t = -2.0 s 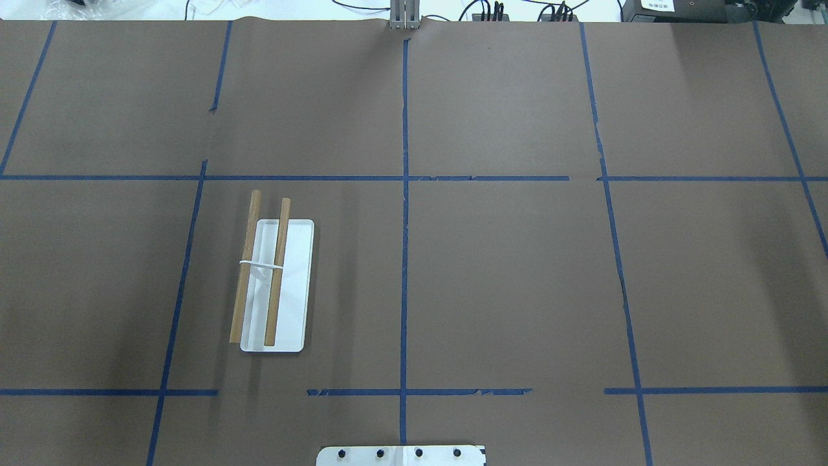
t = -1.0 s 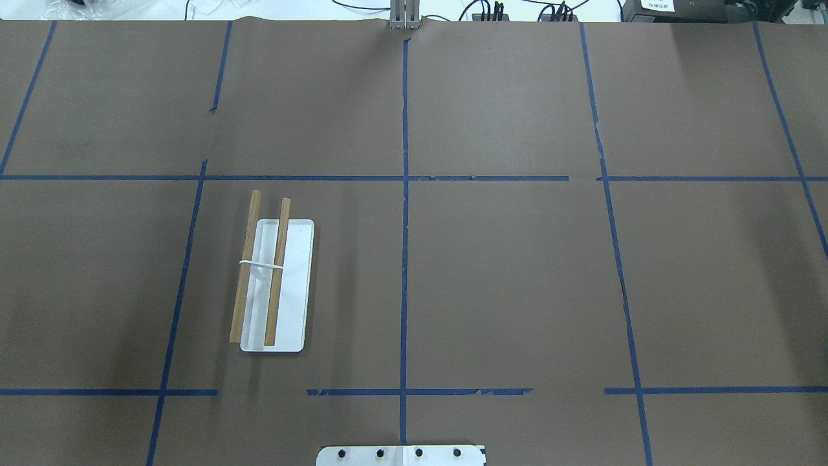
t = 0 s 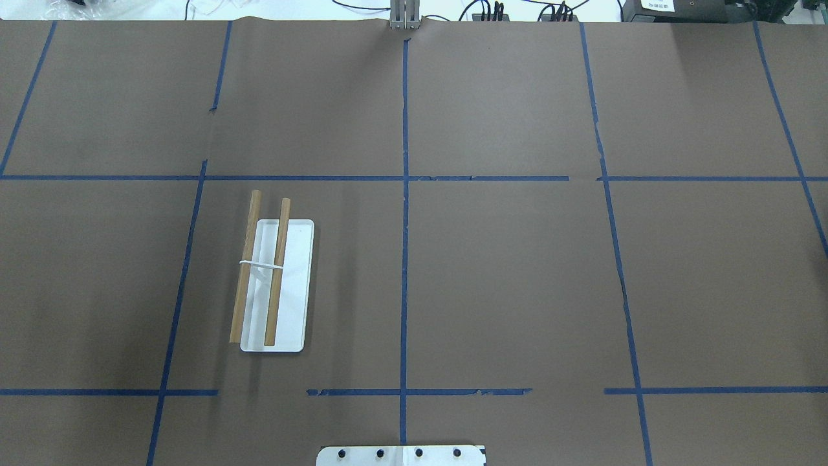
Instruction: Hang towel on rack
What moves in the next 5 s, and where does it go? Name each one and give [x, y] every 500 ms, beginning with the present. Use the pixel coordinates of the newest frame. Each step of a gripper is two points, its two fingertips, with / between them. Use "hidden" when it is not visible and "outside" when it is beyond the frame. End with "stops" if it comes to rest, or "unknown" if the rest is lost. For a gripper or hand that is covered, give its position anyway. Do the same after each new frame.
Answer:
purple towel: hidden hidden hidden hidden hidden hidden [611, 82] [530, 78] [455, 89] [436, 103] [417, 116]
robot's left gripper: outside outside outside outside outside outside outside/[37, 17] [177, 98]/[221, 69] [268, 142]/[310, 102] [317, 162]/[355, 111] [350, 163]/[385, 109]
robot's right gripper: outside outside outside outside outside [739, 68]/[742, 68] [620, 15]/[623, 16] [511, 15]/[513, 16] [449, 34]/[451, 36] [406, 76]/[409, 77] [402, 81]/[405, 82]

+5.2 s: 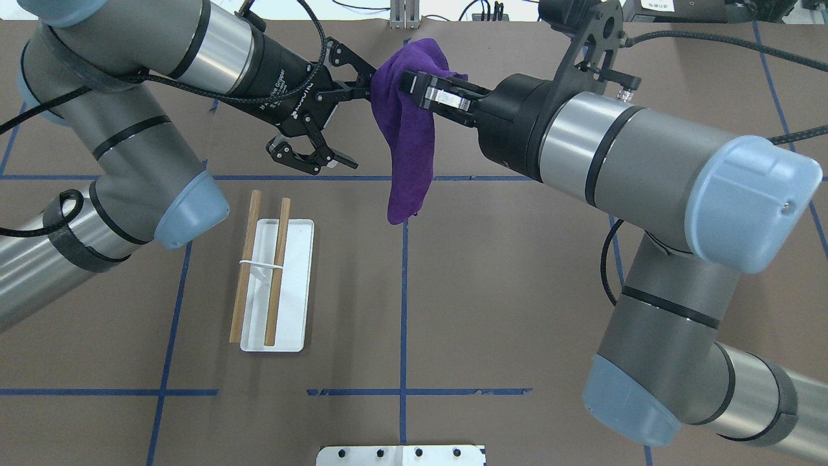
purple towel: [410, 122] [410, 129] [405, 133] [404, 146] [388, 167] [359, 176] [386, 177] [417, 203] [379, 222] [335, 227] [291, 229]
robot's left gripper: [355, 163]/[388, 111] [369, 154]/[389, 123] [378, 144]/[379, 143] [373, 139]/[373, 138] [362, 131]/[362, 131] [349, 127]/[350, 127] [355, 121]/[355, 120] [388, 153]/[388, 153] [360, 198]/[361, 198] [283, 217]/[284, 216] [199, 209]/[200, 209]
robot's right gripper: [403, 81]/[405, 82] [403, 82]/[406, 83] [404, 83]/[407, 84] [395, 81]/[421, 88] [398, 91]/[454, 102] [462, 101]/[513, 105] [543, 86]/[593, 90] [641, 71]/[700, 68] [722, 121]/[788, 102] [790, 146]/outside [795, 146]/outside

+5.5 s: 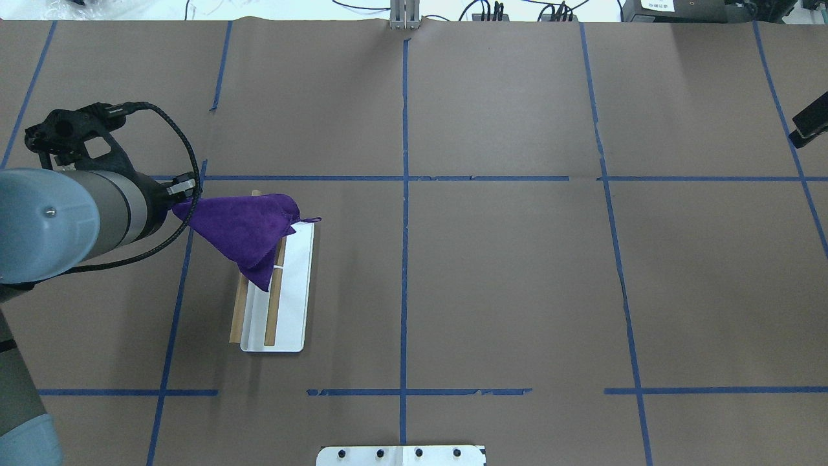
robot's left gripper: [171, 198]/[171, 198] [184, 200]/[185, 200] [182, 202]/[188, 200] [159, 194]/[206, 184] [118, 160]/[183, 156] [30, 101]/[99, 110] outside outside outside outside outside
robot's right gripper: [793, 143]/outside [793, 142]/outside [793, 142]/outside [795, 145]/outside [800, 144]/outside [824, 146]/outside outside outside outside stops

